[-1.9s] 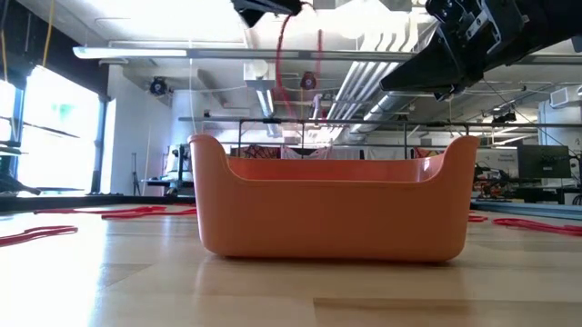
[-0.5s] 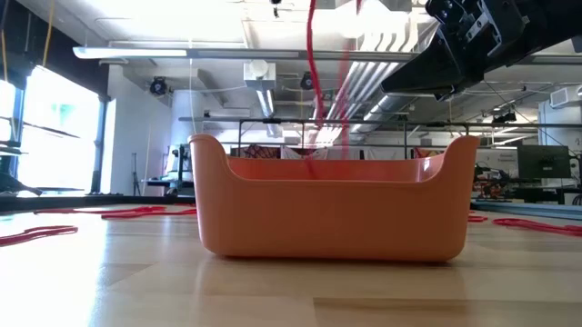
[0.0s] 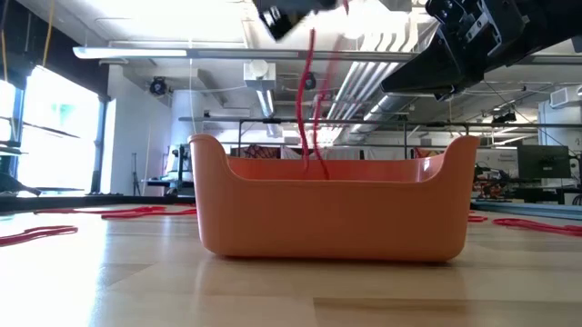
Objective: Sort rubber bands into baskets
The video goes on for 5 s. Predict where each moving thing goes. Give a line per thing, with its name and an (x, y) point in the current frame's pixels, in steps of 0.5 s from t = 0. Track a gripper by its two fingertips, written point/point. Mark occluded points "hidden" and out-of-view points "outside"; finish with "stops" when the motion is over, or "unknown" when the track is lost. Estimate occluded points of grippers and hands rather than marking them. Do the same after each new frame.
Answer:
red rubber band: (320, 98) (307, 145) (311, 153) hidden hidden hidden hidden hidden hidden hidden hidden
red rubber band: (95, 211) (95, 211) (95, 211) (95, 211) (95, 211) (95, 211) (95, 211) (95, 211) (104, 210) (145, 188) (183, 152)
robot's left gripper: (332, 11)/(332, 11) (322, 101)/(322, 101) (331, 115)/(326, 103) (313, 106)/(309, 97) (236, 132)/(233, 126) (131, 180)/(132, 180) (109, 199)/(111, 202) (104, 211)/(106, 214) (115, 209)/(115, 209) (156, 174)/(156, 174) (198, 111)/(198, 111)
robot's right gripper: (384, 86)/(384, 86) (381, 108)/(381, 108) (379, 111)/(379, 111) (380, 112)/(380, 112) (380, 114)/(380, 114) (382, 115)/(382, 115) stops

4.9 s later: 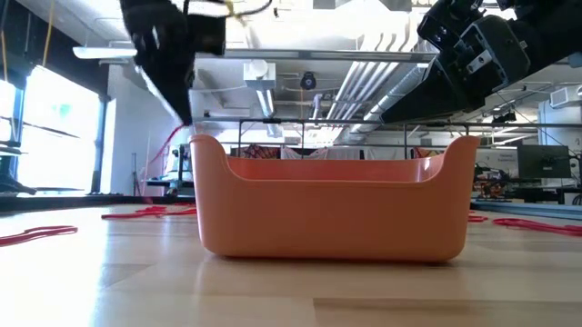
red rubber band: (171, 163) (231, 107) (310, 81) (358, 73) (304, 133) (327, 165) hidden hidden hidden hidden hidden
robot's left gripper: (189, 126)/(189, 126) (241, 59)/(241, 59) outside outside (312, 72)/(312, 72) (316, 150)/(316, 150) (324, 139)/(322, 131) (343, 85)/(342, 78) (286, 82)/(284, 76) (185, 151)/(185, 151) (176, 180)/(178, 181)

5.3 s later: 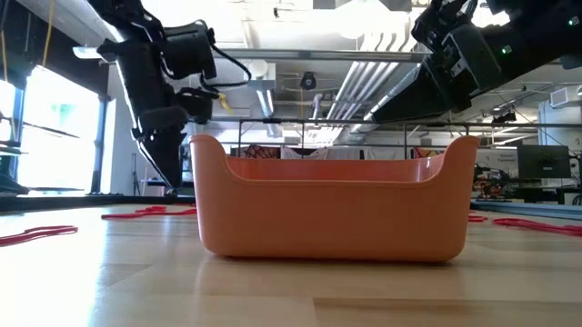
red rubber band: (155, 213) (155, 213) (157, 206) (201, 159) (271, 81) (324, 50) (329, 84) (310, 141) (291, 198) stops
robot's left gripper: (174, 187)/(176, 187) (164, 213)/(164, 215) (164, 209)/(164, 209) (208, 148)/(208, 148) (266, 66)/(266, 66) (335, 31)/(335, 31) (328, 112)/(328, 112) (300, 139)/(298, 138) (283, 124)/(271, 119) (136, 113)/(112, 108) (100, 189)/(77, 188)
robot's right gripper: (376, 117)/(375, 119) (376, 117)/(376, 120) (376, 118)/(376, 120) (377, 120)/(377, 122) (379, 122)/(378, 124) (379, 124)/(379, 126) (381, 128)/(381, 129) (383, 129)/(382, 131) (385, 130)/(383, 132) stops

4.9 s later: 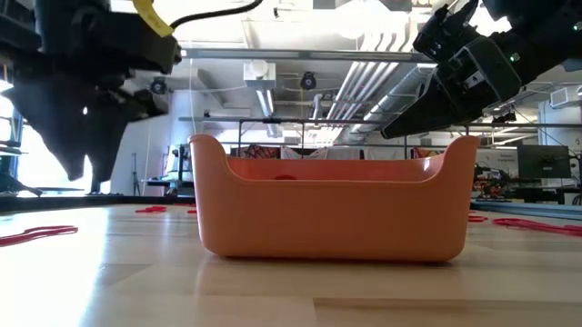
red rubber band: (33, 235) (33, 235) (49, 225) (75, 209) (138, 165) (252, 98) (284, 115) (311, 102) (391, 107) (330, 153) hidden
robot's left gripper: (103, 180)/(80, 179) (83, 213)/(59, 216) (75, 239)/(50, 244) (87, 211)/(86, 212) (209, 88)/(209, 88) (292, 20)/(292, 20) (329, 54)/(329, 54) (370, 62)/(370, 62) (383, 21)/(383, 21) (344, 103)/(344, 103) (331, 155)/(328, 152)

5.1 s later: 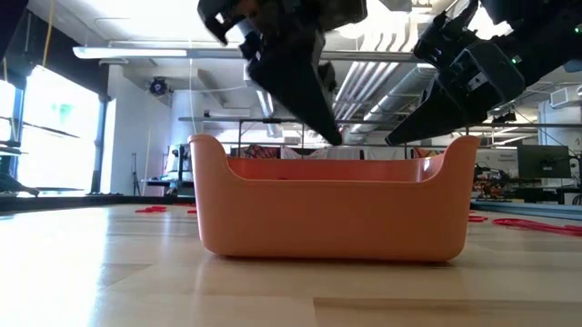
red rubber band: (460, 212) (460, 212) (460, 212) (460, 212) (460, 212) (460, 212) (460, 212) hidden (416, 169) (411, 136) (402, 80)
robot's left gripper: (335, 145)/(332, 142) (370, 123)/(368, 117) (332, 45)/(329, 32) (272, 62)/(269, 51) (250, 106)/(249, 99) (246, 115)/(246, 109) (244, 111)/(243, 106) stops
robot's right gripper: (390, 139)/(389, 141) (379, 142)/(382, 145) (405, 183)/(415, 181) (437, 201)/(449, 199) (443, 204)/(454, 203) (442, 205)/(454, 203) (441, 211)/(453, 209) (444, 214)/(445, 214) (411, 182)/(411, 182) (400, 84)/(400, 84) outside

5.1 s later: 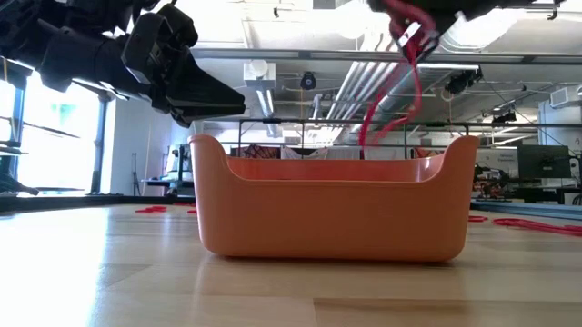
red rubber band: (400, 69) (382, 125) (364, 181) (360, 193) stops
robot's right gripper: (377, 3)/(377, 3) (350, 106)/(350, 106) (365, 89)/(351, 112) (404, 140)/(402, 141) (410, 215)/(407, 211) (413, 226)/(412, 226) (410, 198)/(410, 198) (359, 68)/(359, 68) (394, 78)/(391, 80) (413, 169)/(406, 175) (408, 231)/(403, 230)

